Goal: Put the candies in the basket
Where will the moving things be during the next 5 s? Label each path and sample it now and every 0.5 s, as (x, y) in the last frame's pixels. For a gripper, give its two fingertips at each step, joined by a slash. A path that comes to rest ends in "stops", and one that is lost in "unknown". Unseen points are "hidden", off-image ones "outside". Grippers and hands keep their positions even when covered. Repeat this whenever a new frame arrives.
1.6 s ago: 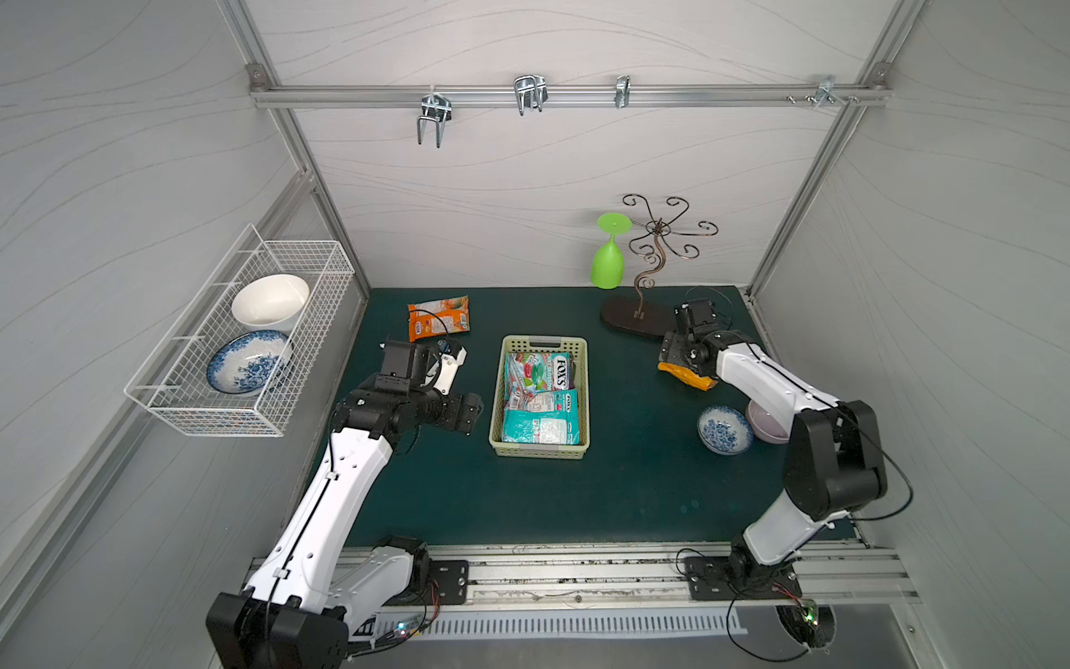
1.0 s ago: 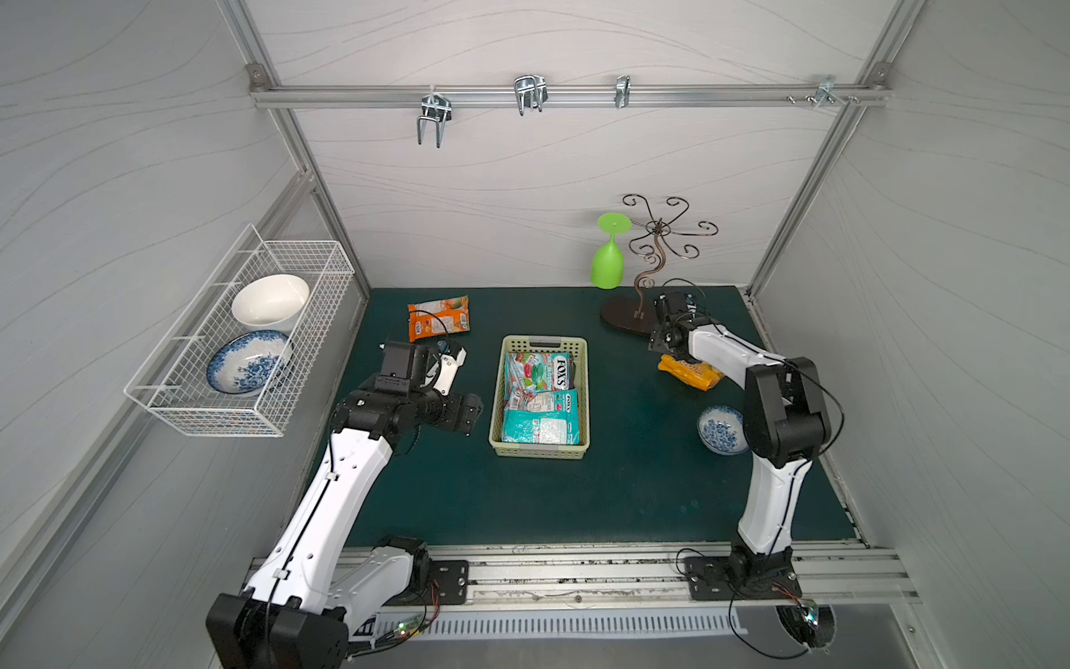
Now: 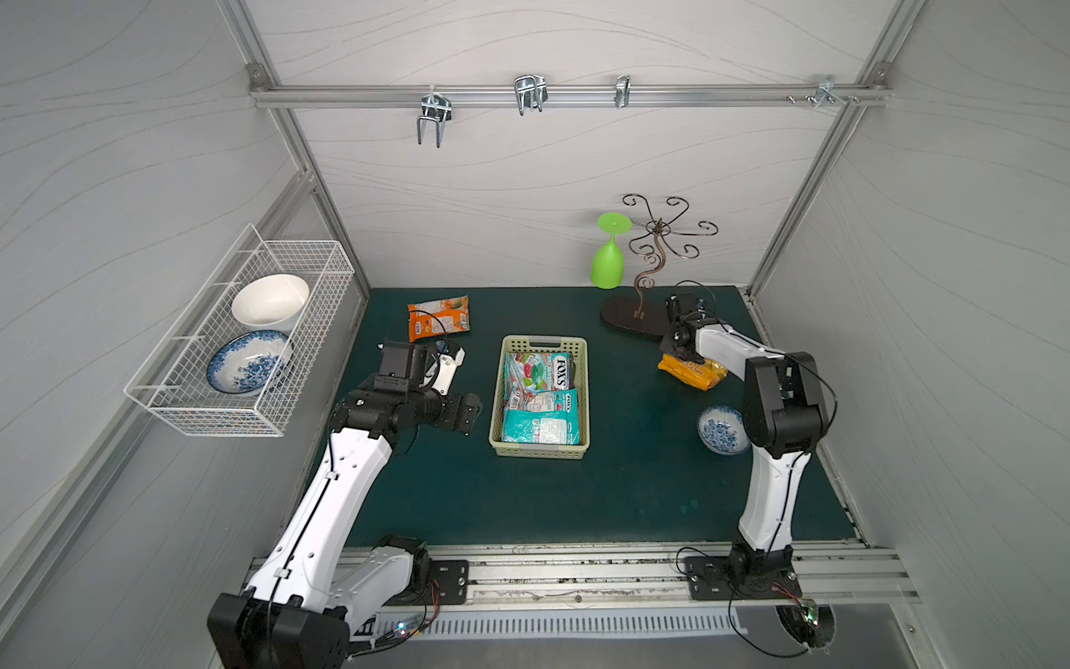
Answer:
yellow candy bag: (690, 368) (681, 364) (667, 363) (635, 374) (597, 378) (604, 384) stops
right gripper: (662, 351)/(672, 356) (665, 352)/(671, 347) (662, 356)/(665, 343) (640, 370)/(637, 360) (614, 381)/(610, 371) (594, 360)/(601, 359) (608, 362)/(610, 355) (635, 374)/(628, 348) (630, 382)/(629, 359) (619, 382)/(619, 368) (622, 377)/(620, 369)

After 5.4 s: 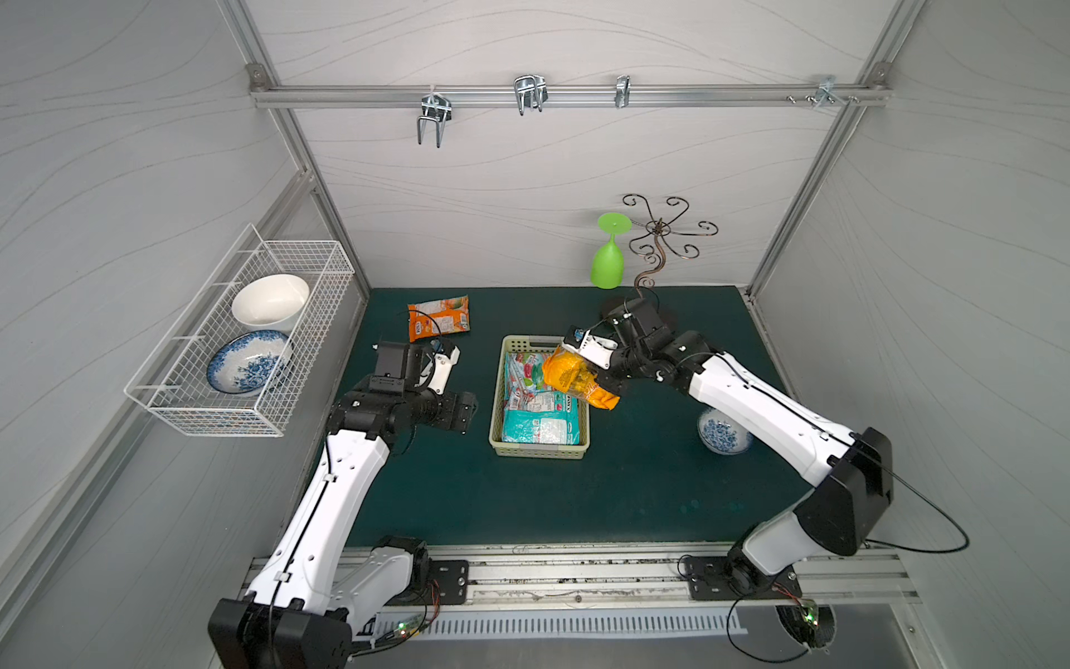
yellow candy bag: (580, 378) (545, 360) (535, 360) stops
left gripper: (470, 425)/(476, 398) (470, 425)/(476, 398) (470, 425)/(476, 398) (470, 425)/(476, 398) (470, 425)/(476, 398) (466, 413)/(474, 385) (462, 399)/(470, 368) (457, 384)/(467, 351) (446, 370)/(461, 341) (443, 368)/(461, 346) (440, 360)/(458, 343)
right gripper: (600, 381)/(597, 371) (563, 373)/(562, 363) (552, 375)/(550, 365) (555, 366)/(552, 356) (534, 369)/(520, 349) (553, 373)/(537, 349) (582, 377)/(567, 351) (611, 381)/(598, 353) (662, 395)/(652, 368) (670, 421)/(659, 390) (667, 420)/(657, 388)

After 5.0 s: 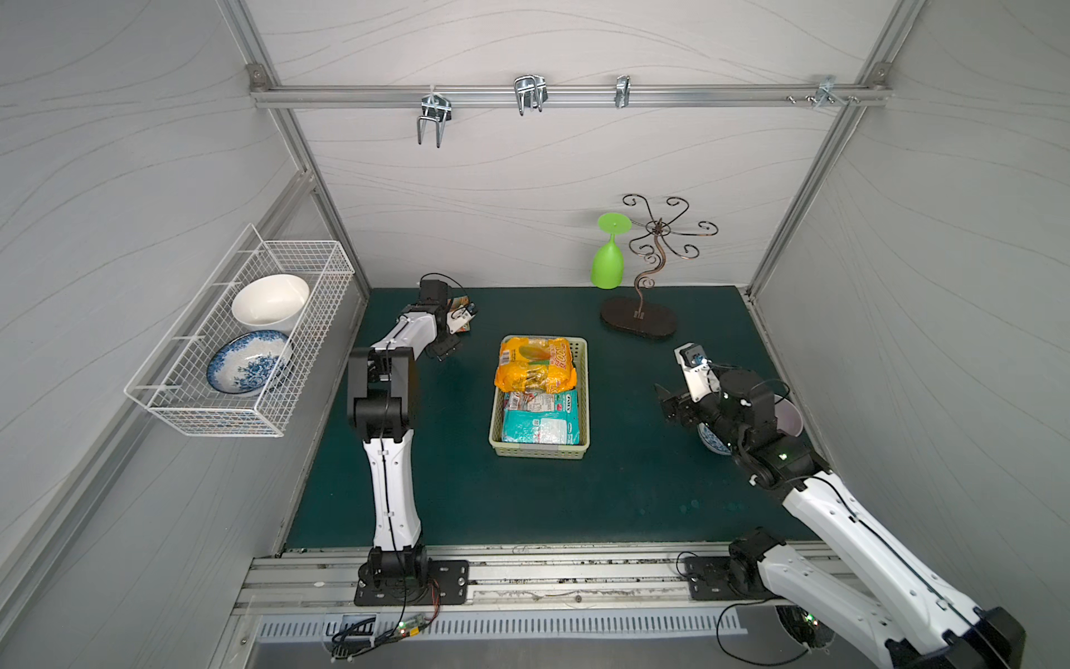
orange candy bag: (438, 318) (438, 317) (438, 316) (442, 321) (454, 339) (474, 362) (498, 384) (522, 400) (533, 410) stops
left gripper: (440, 360)/(458, 343) (440, 346)/(457, 333) (443, 340)/(454, 332) (443, 345)/(452, 338) (449, 354)/(456, 348) (463, 371)/(470, 364) (485, 393)/(492, 387) (515, 416)/(522, 409) (533, 431)/(543, 423) (533, 436)/(547, 424) (532, 440)/(552, 424)

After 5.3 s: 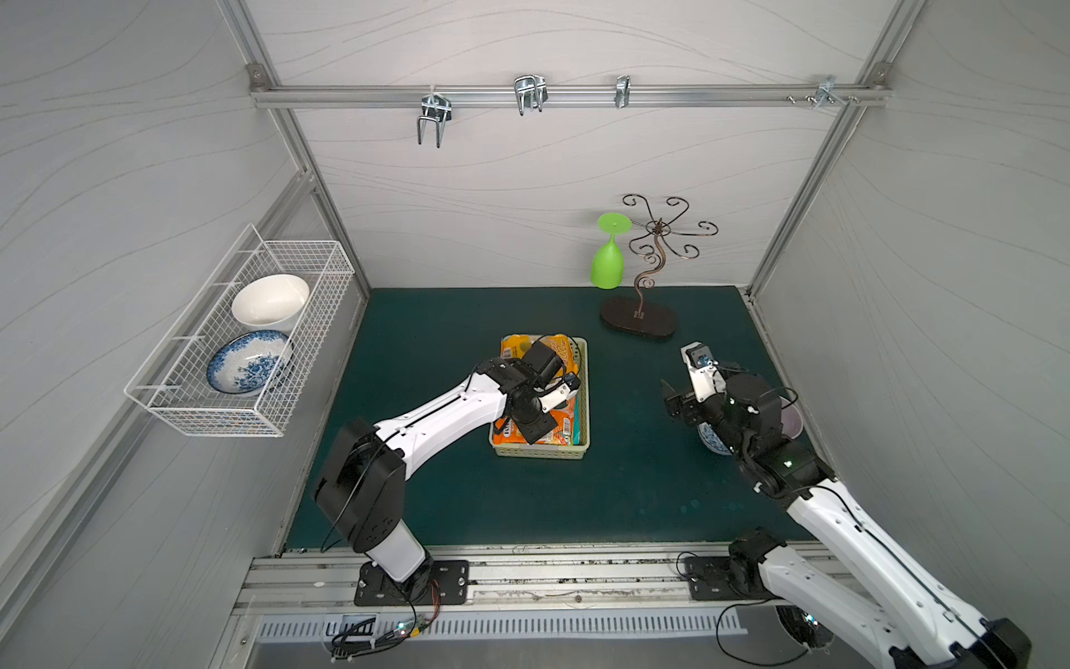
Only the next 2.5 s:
left gripper: (532, 443)/(555, 425) (504, 429)/(520, 408) (476, 415)/(484, 391) (462, 414)/(466, 387) (461, 418)/(460, 392) (456, 411)/(453, 387)

